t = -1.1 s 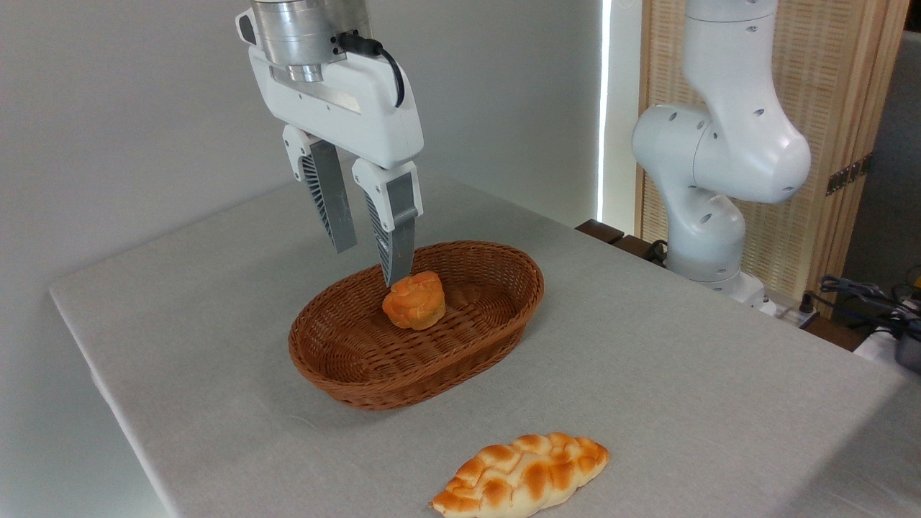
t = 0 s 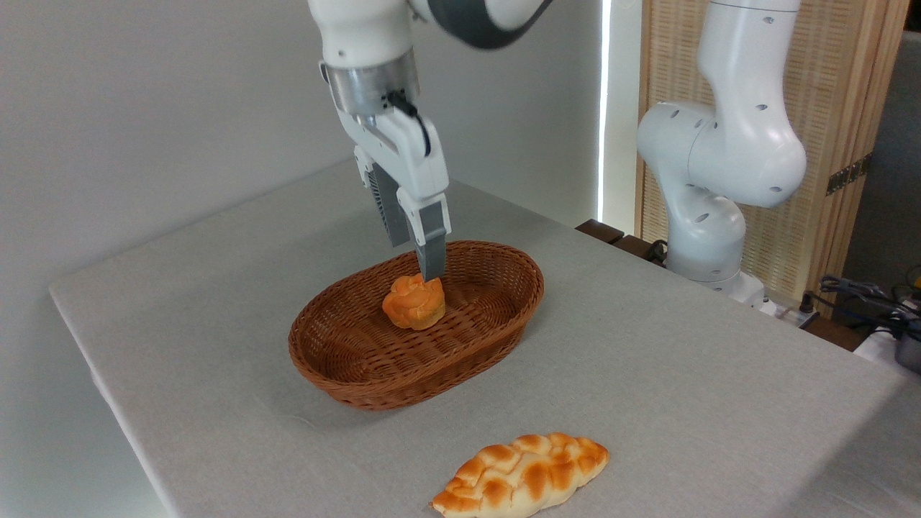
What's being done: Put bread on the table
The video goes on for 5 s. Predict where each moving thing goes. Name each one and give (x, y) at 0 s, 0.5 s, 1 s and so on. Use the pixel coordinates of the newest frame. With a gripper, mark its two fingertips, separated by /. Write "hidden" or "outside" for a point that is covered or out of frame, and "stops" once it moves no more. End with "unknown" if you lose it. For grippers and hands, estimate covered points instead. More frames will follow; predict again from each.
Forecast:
round orange bread roll: (414, 301) (414, 301) (414, 301) (413, 302) (413, 304) (502, 309) (580, 325) (614, 379) (633, 409) stops
robot gripper: (399, 246)/(432, 281) (410, 278)/(437, 305) (409, 285)/(436, 312) (407, 291)/(433, 317) (412, 296)/(427, 312) (496, 298)/(514, 315) (571, 311)/(591, 329) (601, 358)/(627, 383) (576, 342)/(612, 380) (491, 303)/(530, 340) (406, 264)/(448, 299)

